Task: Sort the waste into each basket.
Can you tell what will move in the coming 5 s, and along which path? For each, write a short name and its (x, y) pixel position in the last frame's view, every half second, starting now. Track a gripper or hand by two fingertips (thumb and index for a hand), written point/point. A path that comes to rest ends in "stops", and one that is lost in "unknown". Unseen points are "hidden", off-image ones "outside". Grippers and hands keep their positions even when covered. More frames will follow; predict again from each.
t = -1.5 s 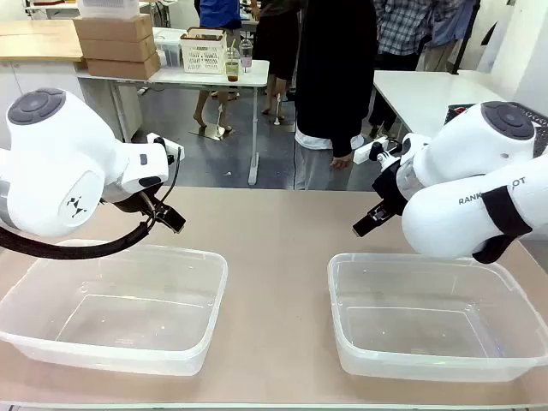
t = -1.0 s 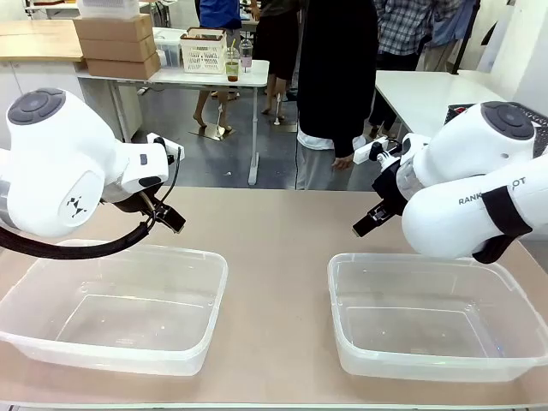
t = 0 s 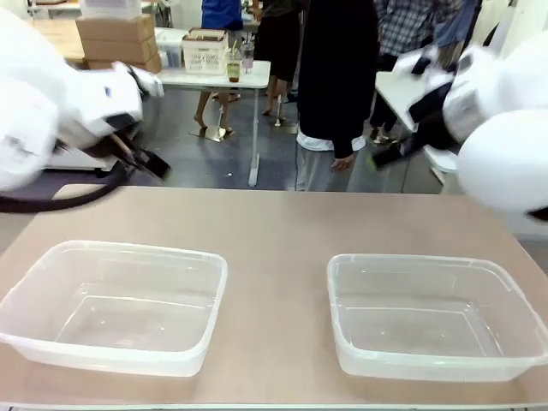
clear plastic bin: (116, 307) (116, 307) (116, 307) (116, 307) (116, 307) (116, 307) (116, 307) (116, 307) (115, 306) (104, 305) (94, 310)
dark gray perforated basket: hidden hidden hidden (455, 157) (454, 182) (454, 207) stops
hand on the left: (337, 160)/(332, 166) (361, 142)/(354, 157) (385, 124)/(376, 147) (399, 113)/(390, 141) outside outside (385, 214)/(385, 227) outside outside outside (437, 193)/(428, 204)
hand on the right: outside outside outside (447, 119)/(462, 122) outside outside (454, 223)/(474, 227) outside outside outside (458, 188)/(469, 202)
robot's left gripper: (167, 181)/(132, 162) (154, 146)/(116, 126) (78, 80)/(69, 98) (15, 70)/(27, 110) (30, 76)/(38, 113) outside outside (47, 267)/(17, 253) (59, 274)/(29, 263) (75, 296)/(39, 288) (68, 269)/(30, 265)
robot's right gripper: (403, 148)/(369, 165) (424, 120)/(386, 133) (502, 135)/(491, 100) (545, 139)/(542, 95) (481, 150)/(465, 115) (297, 250)/(244, 248) (285, 276)/(232, 285) (209, 283)/(150, 271) (216, 289)/(159, 278) (249, 309)/(198, 296) (223, 325)/(175, 314)

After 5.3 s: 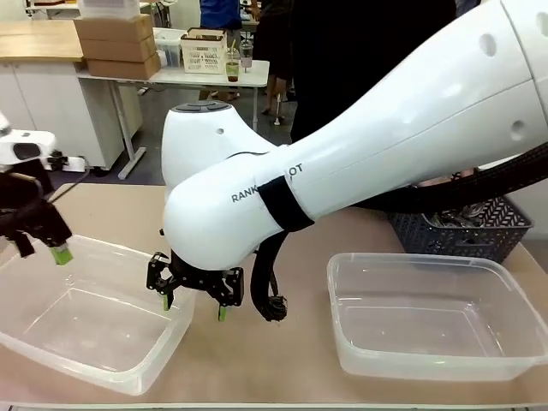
clear plastic bin: (90, 313) (90, 313) (90, 313) (91, 313) (94, 307) (122, 269) (146, 244) (207, 226) (267, 213) (284, 227) (286, 229)
crushed red can: (458, 217) (452, 215) (446, 214) (443, 212) (434, 203) (426, 188) (438, 199) (444, 191) (449, 186) (441, 187) (451, 183)
crushed red can: (469, 214) (468, 213) (467, 212) (467, 212) (467, 203) (459, 190) (466, 199) (467, 197) (468, 197) (464, 198) (447, 198)
crushed black Pepsi can: (442, 218) (442, 218) (440, 218) (439, 216) (437, 213) (437, 210) (431, 203) stops
hand on the left: (437, 193)/(428, 204) (447, 193)/(440, 206) (440, 195)/(432, 206) (451, 195)/(449, 213) (445, 188)/(445, 206) (437, 179)/(431, 189) (462, 187)/(452, 198) (458, 188)/(448, 202) (460, 193)/(451, 207) (442, 182)/(434, 194) (437, 170)/(430, 184)
hand on the right: (458, 188)/(469, 202) (462, 192)/(471, 205) (468, 200)/(485, 213) (464, 203)/(478, 216) (458, 184)/(471, 193) (443, 171)/(461, 185) (445, 171)/(462, 184) (452, 170)/(474, 183) (457, 169)/(481, 182) (472, 186)/(488, 195) (467, 185)/(482, 197)
robot's left gripper: (64, 262)/(30, 254) (8, 249)/outside (24, 276)/(12, 272) (29, 279)/(25, 277) (31, 278)/(30, 277) (30, 261)/(28, 261) (56, 237)/(53, 237) (81, 226)/(79, 227) (176, 205)/(173, 206) (199, 213)/(196, 213) (195, 216)/(193, 216)
robot's right gripper: (221, 319)/(172, 308) (222, 320)/(173, 309) (209, 326)/(190, 321) (201, 328)/(195, 327) (198, 318)/(195, 317) (230, 276)/(228, 275) (277, 227)/(275, 227) (291, 220)/(289, 220) (359, 199)/(357, 199) (379, 223)/(377, 223) (377, 221)/(375, 221)

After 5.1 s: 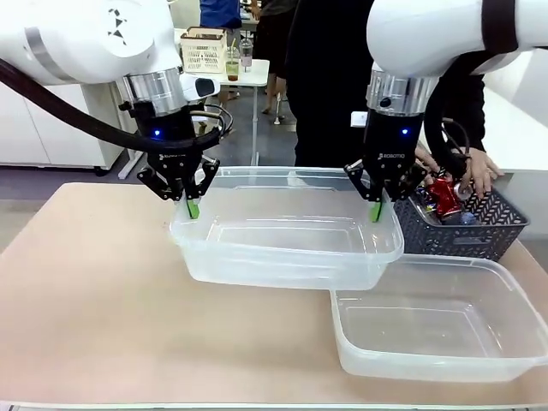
crushed red can: (454, 182) (391, 150) (280, 90) (274, 227) (218, 231) stops
crushed red can: (444, 198) (444, 198) (444, 198) (447, 178) (366, 120) (303, 182) (273, 220) (269, 229) (268, 229) (259, 229) (255, 229)
crushed black Pepsi can: (428, 200) (428, 200) (428, 200) (431, 199) (434, 198) (435, 199) (450, 167) (364, 116) (298, 177) (293, 220) (290, 229)
hand on the left: (437, 168)/(430, 182) (386, 138)/(386, 158) (292, 88)/(288, 121) (282, 193)/(262, 219) (360, 109)/(353, 140) (305, 170)/(284, 193) (313, 154)/(308, 173) (311, 104)/(331, 133) (299, 159)/(288, 200) (277, 170)/(264, 186) (256, 163)/(248, 174)
hand on the right: (464, 184)/(480, 197) (444, 155)/(459, 168) (427, 176)/(450, 196) (434, 167)/(456, 177) (385, 111)/(396, 128) (416, 166)/(433, 183) (441, 158)/(463, 172) outside (444, 131)/(449, 145) (444, 132)/(449, 146) (403, 131)/(404, 155)

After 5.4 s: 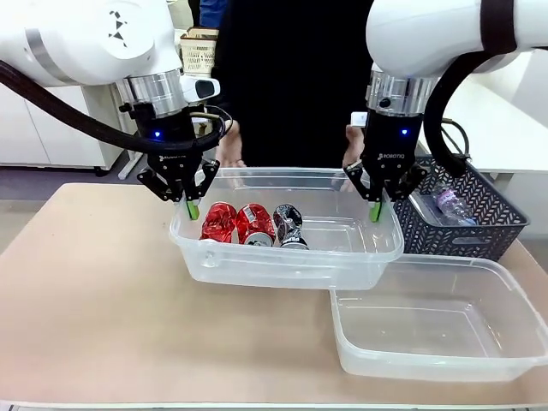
clear plastic bin: (286, 229) (278, 183) (280, 185) (279, 184) (279, 181) (280, 182) (280, 187) (280, 188) (278, 189) (269, 187) (218, 170)
crushed red can: (218, 231) (222, 188) (222, 190) (222, 189) (220, 184) (222, 185) (226, 190) (225, 191) (224, 192) (219, 190) (185, 165)
crushed red can: (255, 229) (251, 184) (251, 185) (251, 184) (249, 179) (250, 180) (253, 187) (252, 188) (251, 189) (244, 187) (206, 164)
crushed black Pepsi can: (290, 229) (281, 186) (280, 187) (280, 185) (278, 182) (277, 183) (278, 188) (278, 190) (277, 190) (268, 188) (224, 172)
hand on the left: (242, 164)/(235, 184) (214, 125)/(224, 164) (214, 129)/(223, 166) (214, 129)/(223, 165) (215, 127)/(222, 163) (218, 131)/(222, 163) (223, 138)/(224, 168) (223, 140)/(224, 169) (223, 140)/(223, 170) (214, 140)/(216, 170) (166, 119)/(159, 148)
hand on the right: (348, 129)/(344, 167) (326, 122)/(310, 176) (325, 131)/(308, 176) (325, 130)/(308, 175) (324, 131)/(306, 174) (323, 134)/(306, 174) (323, 141)/(306, 177) (323, 143)/(305, 179) (322, 143)/(304, 179) (310, 141)/(295, 176) (274, 138)/(266, 171)
robot's left gripper: (195, 216)/(193, 216) (203, 177)/(201, 177) (202, 178)/(200, 179) (202, 178)/(200, 178) (209, 175)/(193, 177) (220, 153)/(192, 155) (211, 136)/(167, 141) (211, 140)/(167, 144) (210, 139)/(166, 143) (169, 132)/(121, 136) (175, 137)/(126, 143)
robot's right gripper: (376, 220)/(375, 220) (360, 178)/(358, 178) (357, 179)/(355, 179) (357, 179)/(355, 179) (358, 174)/(354, 173) (369, 146)/(343, 140) (378, 138)/(339, 125) (377, 142)/(338, 130) (379, 141)/(339, 129) (491, 144)/(449, 123) (500, 170)/(455, 153)

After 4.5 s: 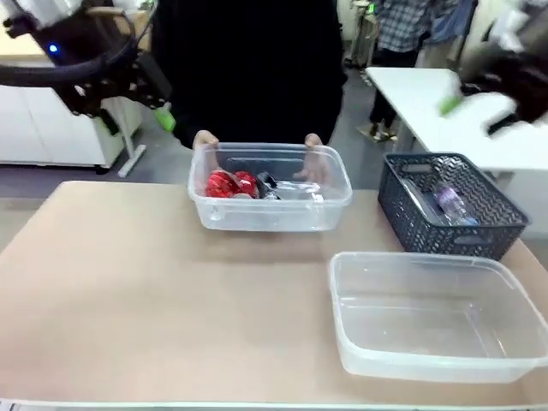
clear plastic bin: (269, 187) (218, 170) (108, 190) (85, 213) stops
clear plastic bin: (433, 317) (433, 317) (433, 317) (433, 317) (433, 317) (433, 317) (433, 317) (433, 317) (434, 316) (402, 299) (346, 272)
crushed red can: (219, 190) (185, 165) (127, 175) (116, 185) stops
crushed red can: (244, 187) (206, 164) hidden hidden hidden hidden hidden hidden hidden hidden hidden
crushed black Pepsi can: (268, 188) (224, 172) (122, 187) (105, 212) stops
hand on the left: (214, 140)/(216, 170) (166, 119)/(159, 148) outside outside outside outside (475, 223)/(456, 228) (440, 207)/(424, 211) (442, 202)/(424, 214) (444, 199)/(426, 214) (439, 196)/(424, 210)
hand on the right: (310, 141)/(295, 176) (274, 138)/(266, 171) outside outside outside (409, 111)/(420, 125) (438, 166)/(457, 177) (442, 200)/(465, 213) (440, 191)/(456, 205) (442, 187)/(456, 201) (444, 191)/(462, 207)
robot's left gripper: (169, 132)/(121, 136) (175, 137)/(126, 143) (347, 292)/(282, 293) (352, 286)/(287, 288) (359, 291)/(304, 289) (353, 303)/(300, 299) (349, 307)/(307, 302) (339, 320)/(314, 316) (336, 323)/(330, 322) (334, 309)/(330, 309) (266, 268)/(262, 269)
robot's right gripper: (491, 144)/(449, 123) (500, 170)/(455, 153) outside/(531, 266) outside/(541, 264) outside/(521, 306) outside/(507, 338) outside/(507, 341) (546, 352)/(530, 348) (546, 348)/(531, 344) (546, 336)/(544, 335) (501, 269)/(497, 268)

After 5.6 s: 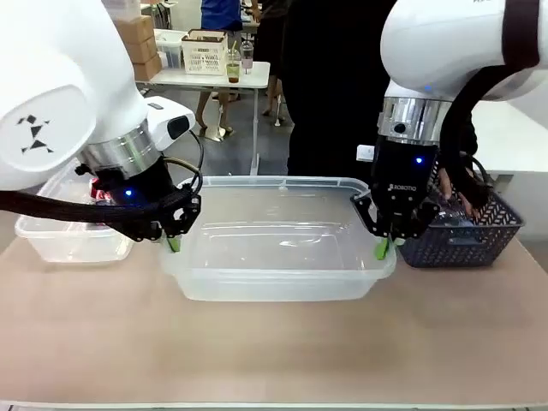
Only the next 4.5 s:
small plastic bottle with blue cap: (450, 206) (450, 205) (450, 204) (446, 185) (401, 158) (274, 155) (267, 236) (261, 281) stops
large clear plastic bottle: (431, 210) (431, 210) (431, 210) (435, 210) (437, 210) (438, 199) (394, 122) (277, 97) (287, 211) (287, 238)
hand on the left: (432, 193)/(421, 205) (445, 200)/(437, 213) (457, 208)/(452, 221) (441, 182)/(434, 197) (399, 139)/(392, 163) (285, 141)/(267, 164) (327, 88)/(337, 123) (283, 103)/(263, 108) (310, 208)/(288, 216) (313, 139)/(302, 158)
hand on the right: (447, 196)/(469, 213) (446, 190)/(466, 210) (445, 184)/(464, 206) (445, 170)/(466, 186) (440, 185)/(460, 201) (435, 178)/(453, 189) (374, 109)/(382, 140) (435, 188)/(449, 203) (426, 205)/(438, 221) (367, 139)/(375, 168)
robot's left gripper: (176, 247)/(173, 248) (190, 253)/(186, 253) stops

